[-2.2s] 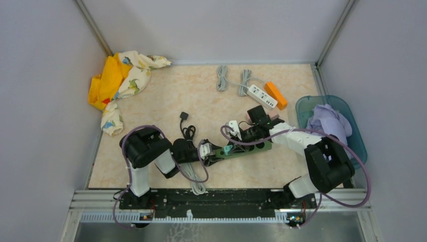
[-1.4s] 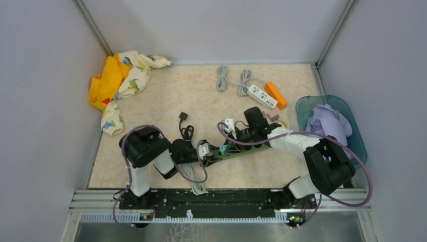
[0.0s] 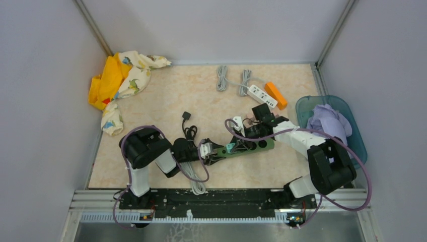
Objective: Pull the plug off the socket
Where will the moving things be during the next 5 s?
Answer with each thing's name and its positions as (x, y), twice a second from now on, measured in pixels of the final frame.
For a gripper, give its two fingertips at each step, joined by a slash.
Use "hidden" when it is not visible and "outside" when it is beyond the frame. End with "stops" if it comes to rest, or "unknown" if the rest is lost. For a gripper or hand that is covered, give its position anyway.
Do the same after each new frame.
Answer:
teal plug: (230, 147) (230, 146) (228, 146) (224, 145) (241, 122) (252, 119) (258, 121) (259, 122) (260, 122) hidden hidden
robot's left gripper: (224, 148)/(225, 157) (224, 148)/(225, 157) (223, 148)/(225, 158) (220, 148)/(223, 165) (220, 148)/(223, 165) (220, 149)/(223, 166) (220, 149)/(223, 166) (218, 148)/(222, 164) (219, 132)/(226, 148) (193, 121)/(207, 133) (174, 116)/(190, 121)
robot's right gripper: (230, 150)/(229, 145) (230, 149)/(229, 144) (228, 149)/(227, 145) (222, 149)/(222, 145) (232, 132)/(233, 128) (256, 116)/(259, 112) (259, 119)/(265, 113) (252, 118)/(257, 111) (245, 121)/(249, 112) (241, 126)/(243, 117) (230, 142)/(231, 127)

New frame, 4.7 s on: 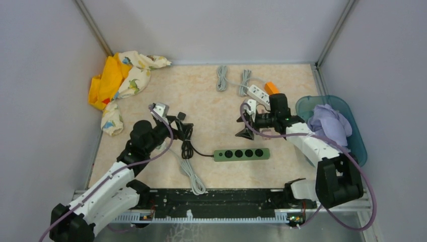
green power strip: (242, 154) (242, 154) (242, 154) (234, 146) (226, 129) (221, 108) (220, 104) stops
robot's left gripper: (177, 117)/(192, 124) (165, 114)/(183, 120) (150, 119)/(170, 124) (146, 119)/(167, 124) (145, 119)/(165, 123) (145, 119)/(165, 123) (148, 120)/(168, 125) (166, 123)/(182, 127) (172, 138)/(184, 131) (176, 148)/(192, 139) (169, 160)/(186, 152)
robot's right gripper: (235, 134)/(236, 121) (227, 156)/(225, 139) (223, 161)/(221, 150) (217, 152)/(217, 144) (201, 124)/(202, 117) (202, 106)/(203, 99) (202, 104)/(207, 91) (221, 113)/(226, 96) (230, 132)/(234, 117) stops

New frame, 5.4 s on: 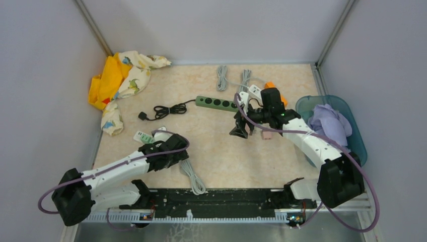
small white power strip: (150, 141) (155, 142) (163, 142) hidden hidden hidden (204, 139) stops
light green plug: (147, 139) (152, 140) (161, 140) hidden hidden hidden (202, 138) stops
robot's left gripper: (167, 162)/(184, 154) (180, 156)/(181, 155) (202, 152)/(202, 152) (231, 148)/(237, 143) (233, 145)/(242, 143) (226, 145)/(235, 147) (210, 139)/(222, 147) (195, 132)/(210, 142) (181, 121)/(199, 133) (160, 117)/(179, 124) (157, 119)/(176, 125)
robot's right gripper: (230, 132)/(234, 118) (230, 133)/(234, 118) (232, 130)/(237, 115) (243, 115)/(254, 103) (243, 115)/(253, 103) (241, 116)/(252, 104) (240, 117)/(249, 105) (237, 122)/(243, 108) (229, 133)/(232, 118) (220, 136)/(221, 120) (211, 148)/(213, 130)

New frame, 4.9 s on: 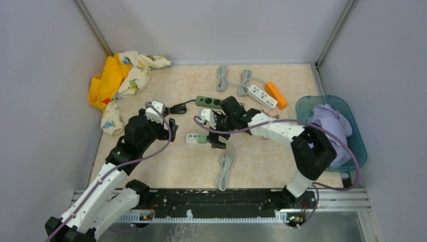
small white power strip: (204, 139) (205, 140) (214, 145) (226, 149) (229, 150) stops
light green plug: (202, 138) (203, 139) (213, 144) (226, 148) (230, 150) stops
robot's left gripper: (158, 119)/(177, 125) (156, 119)/(175, 125) (166, 122)/(183, 132) (190, 135)/(198, 147) (205, 146)/(212, 163) (203, 142)/(211, 161) (200, 143)/(209, 160) (207, 146)/(214, 162) (216, 144)/(221, 159) (217, 148)/(221, 161) (219, 149)/(222, 159)
robot's right gripper: (212, 147)/(213, 129) (212, 145)/(214, 134) (224, 145)/(223, 137) (242, 152)/(237, 141) (244, 151)/(238, 134) (240, 145)/(235, 126) (237, 151)/(228, 131) (239, 151)/(231, 131) (239, 150)/(232, 131) (239, 150)/(232, 131) (235, 156)/(228, 142)

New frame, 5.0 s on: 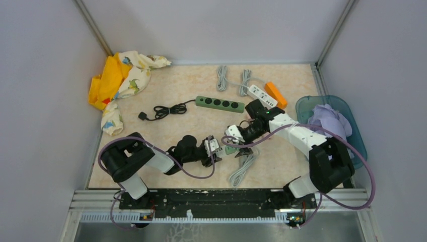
light green plug: (230, 150) (229, 151) (229, 151) (229, 151) (230, 150) (230, 149) (229, 148) (228, 147) (232, 140) (238, 132) (246, 125)
robot's right gripper: (235, 156)/(228, 142) (230, 154)/(226, 147) (228, 153)/(226, 149) (229, 153)/(227, 148) (228, 151)/(227, 147) (228, 153)/(226, 148) (229, 150)/(228, 146) (227, 151)/(225, 146) (231, 145)/(229, 140) (239, 134)/(238, 129) (244, 127)/(244, 123)

